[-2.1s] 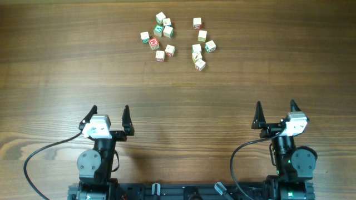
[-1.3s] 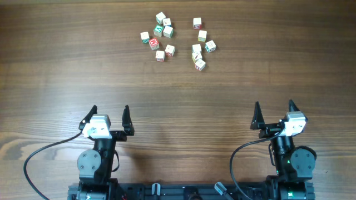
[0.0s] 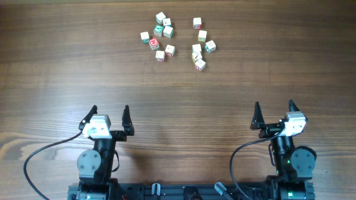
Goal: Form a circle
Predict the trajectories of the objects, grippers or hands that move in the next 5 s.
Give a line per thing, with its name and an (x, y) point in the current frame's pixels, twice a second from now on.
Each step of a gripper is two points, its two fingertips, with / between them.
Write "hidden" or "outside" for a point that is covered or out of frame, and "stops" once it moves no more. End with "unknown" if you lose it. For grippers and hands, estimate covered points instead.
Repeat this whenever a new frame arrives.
robot's left gripper: (96, 105)/(126, 106) (93, 105)/(123, 105) (101, 86)/(133, 95) (77, 29)/(119, 45) outside/(138, 12) outside outside outside/(173, 2) (143, 34)/(166, 33) (150, 58)/(170, 61) (146, 55)/(167, 59)

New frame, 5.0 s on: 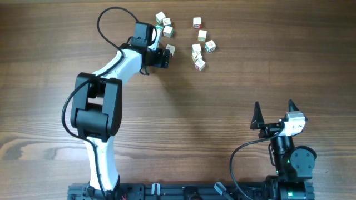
robot's left gripper: (146, 55)/(167, 59) (158, 62)/(163, 63) (183, 87)/(189, 87) (187, 86)/(194, 85) (222, 81)/(230, 81) (239, 84)/(250, 86) (235, 86)/(244, 88) (241, 86)/(248, 87) (238, 89)/(246, 90) (241, 89)/(249, 89) (241, 87)/(249, 88)

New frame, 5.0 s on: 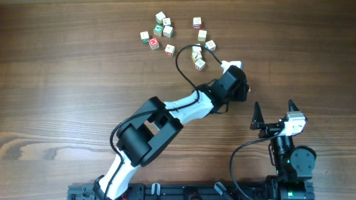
white block with red letters: (200, 65) hidden hidden hidden hidden hidden (235, 93) stops
robot's left gripper: (241, 87)/(249, 88) (209, 65)/(226, 67) (197, 65)/(209, 69) (216, 83)/(221, 84) (233, 88)/(244, 89) (228, 91)/(240, 93) (220, 95)/(235, 96) (220, 94)/(238, 96) (192, 83)/(217, 84) (82, 90)/(118, 77) (69, 140)/(103, 124)
robot's right gripper: (257, 102)/(288, 100) (257, 102)/(288, 100) (257, 102)/(288, 100) (257, 102)/(288, 100) (257, 102)/(288, 100) (257, 102)/(288, 100) (257, 102)/(288, 100) (257, 102)/(288, 100) (258, 102)/(288, 100) (258, 102)/(287, 101) (249, 105)/(263, 112)

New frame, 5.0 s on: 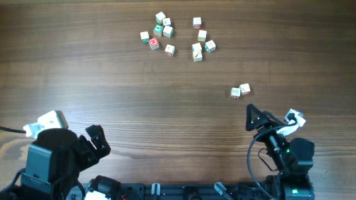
white block with teal letters: (210, 46) (210, 46) (211, 46) (212, 45) hidden hidden (242, 124) hidden hidden hidden hidden
robot's right gripper: (249, 105)/(263, 112) (243, 83)/(261, 89) (209, 49)/(231, 47) (202, 44)/(216, 39) (212, 47)/(217, 45) (234, 104)/(241, 105) (242, 106)/(250, 108) (230, 109)/(248, 113) (235, 122)/(242, 123) (238, 103)/(245, 104) (232, 93)/(249, 96)

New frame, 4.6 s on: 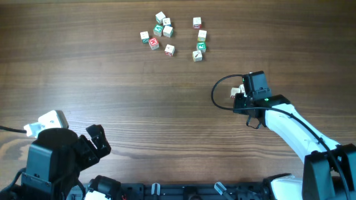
robot's right gripper: (237, 103)/(245, 104) (233, 87)/(249, 90) (236, 80)/(249, 84) (241, 86)/(251, 88) (247, 80)/(254, 82) (260, 80)/(262, 80) (257, 75)/(259, 76) (245, 75)/(246, 75) (241, 76)/(241, 76) (244, 83)/(244, 83) (244, 79)/(244, 79)

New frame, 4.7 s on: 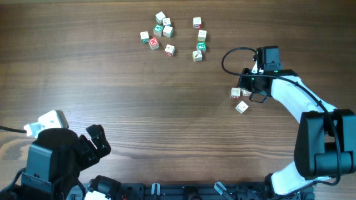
robot's right gripper: (243, 83)/(243, 83) (252, 82)/(252, 82) (251, 85)/(251, 85) (249, 84)/(249, 84) (247, 84)/(247, 84) (250, 85)/(250, 85) (252, 107)/(252, 107) (237, 112)/(253, 117) (233, 102)/(252, 110) (233, 101)/(247, 106) (232, 105)/(239, 107)

